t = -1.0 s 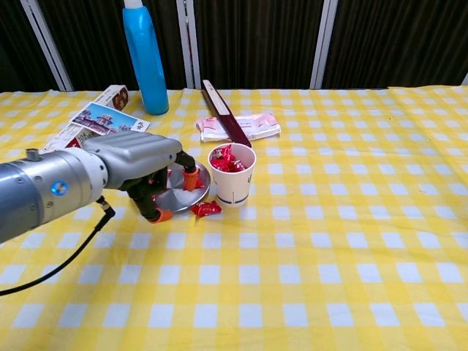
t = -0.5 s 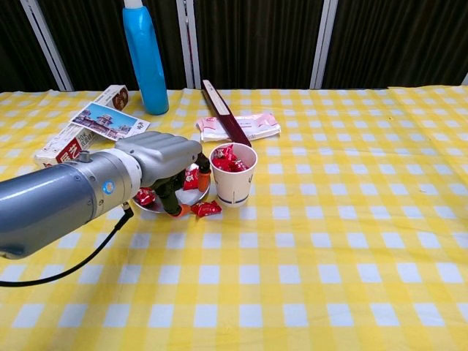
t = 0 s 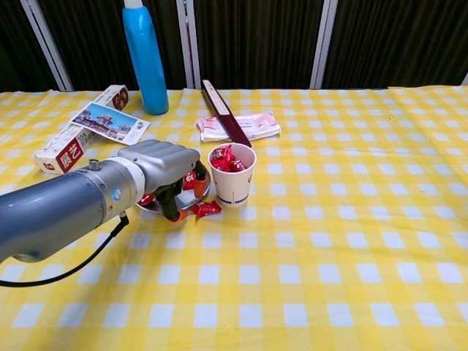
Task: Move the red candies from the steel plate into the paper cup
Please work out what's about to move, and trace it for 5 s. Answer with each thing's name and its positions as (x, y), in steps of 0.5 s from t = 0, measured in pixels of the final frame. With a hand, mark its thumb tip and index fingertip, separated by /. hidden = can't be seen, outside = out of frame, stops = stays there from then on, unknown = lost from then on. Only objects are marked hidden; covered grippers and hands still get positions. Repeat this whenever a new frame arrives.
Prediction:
red wrapped candy: (206, 209) (207, 210) (209, 210) (211, 212) (211, 213) (212, 213) (213, 213) (212, 213) (211, 216) (209, 216) (211, 191)
white paper cup: (233, 175) (234, 175) (237, 175) (236, 175) (238, 175) stops
round steel plate: (171, 186) (175, 188) (179, 190) (180, 190) (181, 191) (182, 192) (183, 191) (183, 191) (181, 191) (178, 190) (176, 189)
five-fingered robot hand: (186, 214)/(199, 196) (193, 213)/(204, 197) (197, 214)/(208, 198) (198, 218)/(207, 201) (199, 219)/(210, 203) (201, 221)/(212, 205) (204, 218)/(215, 202) (204, 220)/(215, 203) (205, 221)/(212, 208) (202, 218)/(209, 208) (203, 193)/(210, 182)

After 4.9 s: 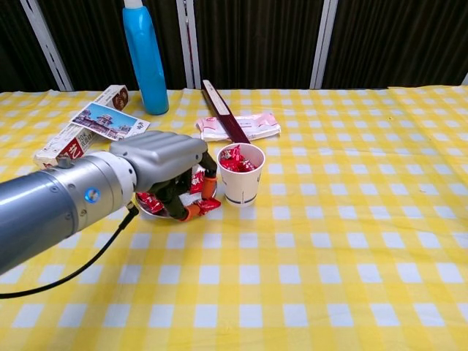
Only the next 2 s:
red wrapped candy: (206, 206) (228, 128) (239, 148) (254, 154) (254, 155)
five-fingered robot hand: (198, 208)/(206, 198) (220, 132)/(227, 119) (233, 154)/(238, 142) (238, 162)/(252, 135) (186, 111)/(204, 61)

